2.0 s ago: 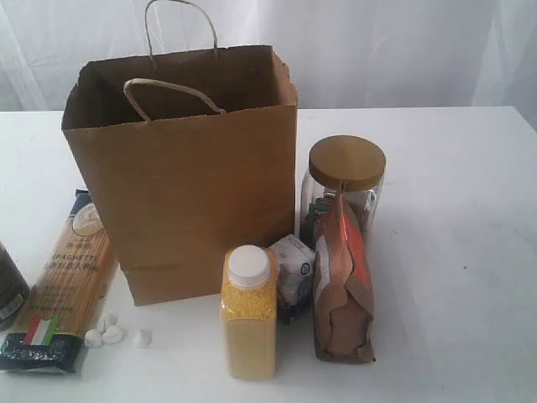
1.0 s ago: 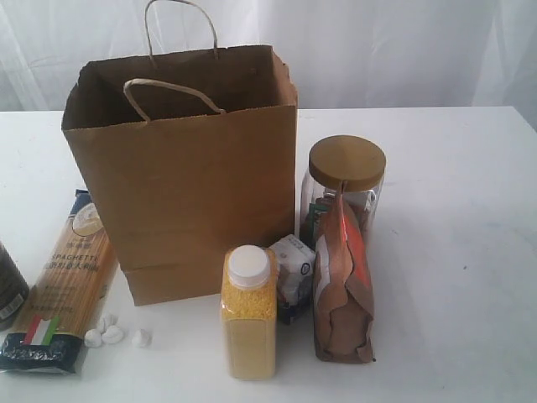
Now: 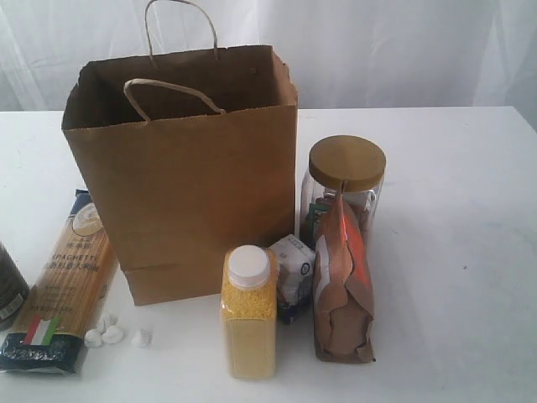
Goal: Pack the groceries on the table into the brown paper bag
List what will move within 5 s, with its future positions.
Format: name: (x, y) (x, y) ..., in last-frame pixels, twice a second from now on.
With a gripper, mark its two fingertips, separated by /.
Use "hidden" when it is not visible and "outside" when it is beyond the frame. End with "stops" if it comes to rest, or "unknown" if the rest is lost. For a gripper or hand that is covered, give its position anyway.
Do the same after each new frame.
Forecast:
yellow grain bottle with white cap: (249, 312) (249, 312) (249, 312) (249, 312) (249, 312) (249, 312) (254, 314) (249, 318) (194, 284) (69, 79) (119, 65)
robot's right gripper: outside (528, 116)/(529, 116) (483, 138)/(483, 138) (281, 272)/(281, 272) (226, 313)/(267, 288) (202, 305)/(281, 283) (219, 313)/(282, 294) (219, 322)/(273, 303) (179, 312)/(243, 290) outside outside

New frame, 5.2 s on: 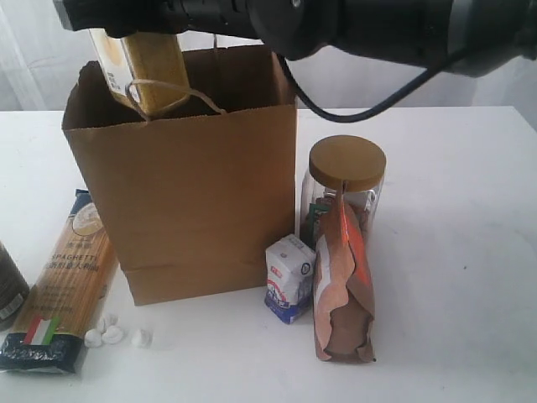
robot's right gripper: outside (98, 54)/(148, 38) (113, 106)/(159, 88) (108, 100)/(160, 80) (102, 61)/(159, 43) (223, 93)/(243, 77) (394, 18)/(398, 15) (527, 42)/(528, 42) (420, 109)/(420, 109) (414, 109)/(414, 109) outside

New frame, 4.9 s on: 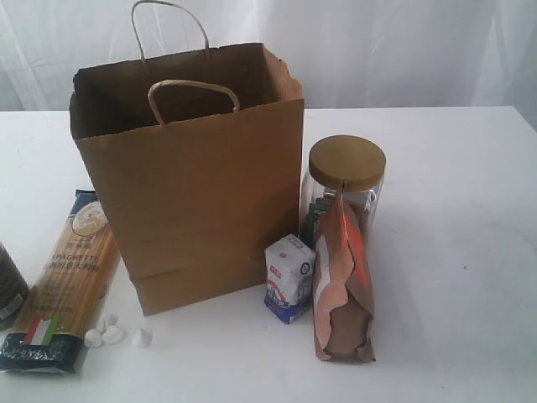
dark can with silver lid: (10, 289) (10, 289) (10, 289) (10, 289) (10, 289) (10, 289) (10, 289) (10, 289) (10, 289) (8, 289) (4, 261)
robot's left gripper: outside outside outside outside outside outside outside outside/(15, 237) outside/(24, 244) outside/(15, 249) outside
robot's right gripper: outside outside outside (503, 280)/(503, 280) (508, 269)/(509, 269) (507, 280)/(507, 280) stops

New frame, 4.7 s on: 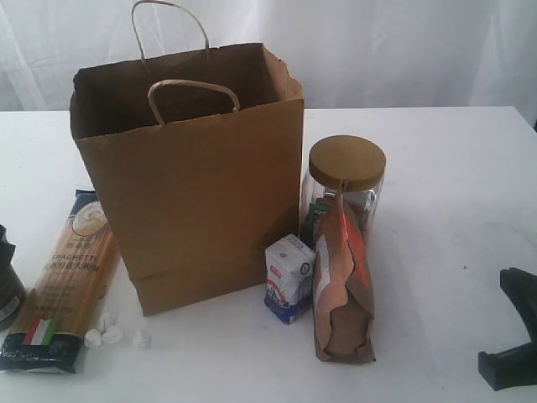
dark can with silver lid: (8, 290) (1, 242) (31, 98) (77, 32) (133, 28) (186, 59) (238, 90) (241, 98) (243, 105) hidden hidden
robot's left gripper: outside/(13, 247) outside outside outside outside outside (254, 44)/(279, 72) (261, 66)/(283, 92) (261, 64)/(283, 90) (258, 56)/(286, 86) (260, 46)/(286, 78)

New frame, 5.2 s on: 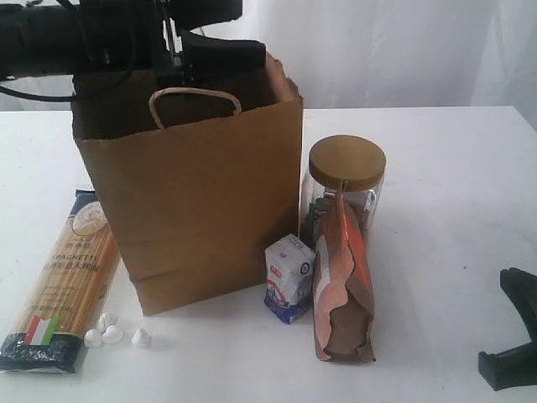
robot's left gripper: (245, 14)/(272, 50) outside outside outside (3, 67)/(91, 93) outside outside outside outside outside outside
robot's right gripper: (507, 281)/(507, 281) (507, 281)/(507, 281) (507, 281)/(507, 281) (507, 281)/(507, 281) (507, 281)/(507, 281) (507, 281)/(507, 281) (507, 281)/(507, 281) (507, 281)/(507, 281) (507, 281)/(507, 281) outside outside

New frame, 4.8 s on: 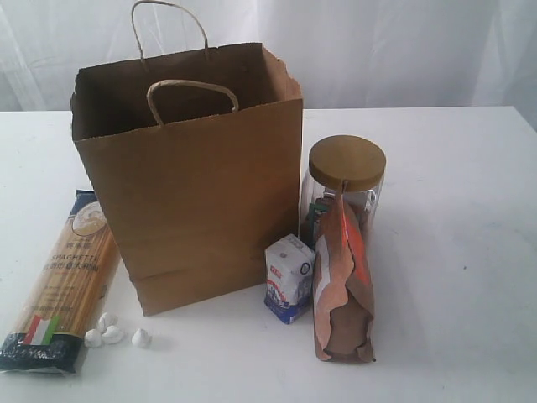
robot's right gripper: outside (522, 123)/(522, 123) (459, 152)/(459, 152) (385, 120)/(387, 118) (335, 155)/(376, 123) (324, 148)/(374, 111) (324, 151)/(378, 117) (326, 163)/(375, 126) (319, 154)/(367, 115) (315, 155)/(363, 118) (310, 159)/(357, 124)

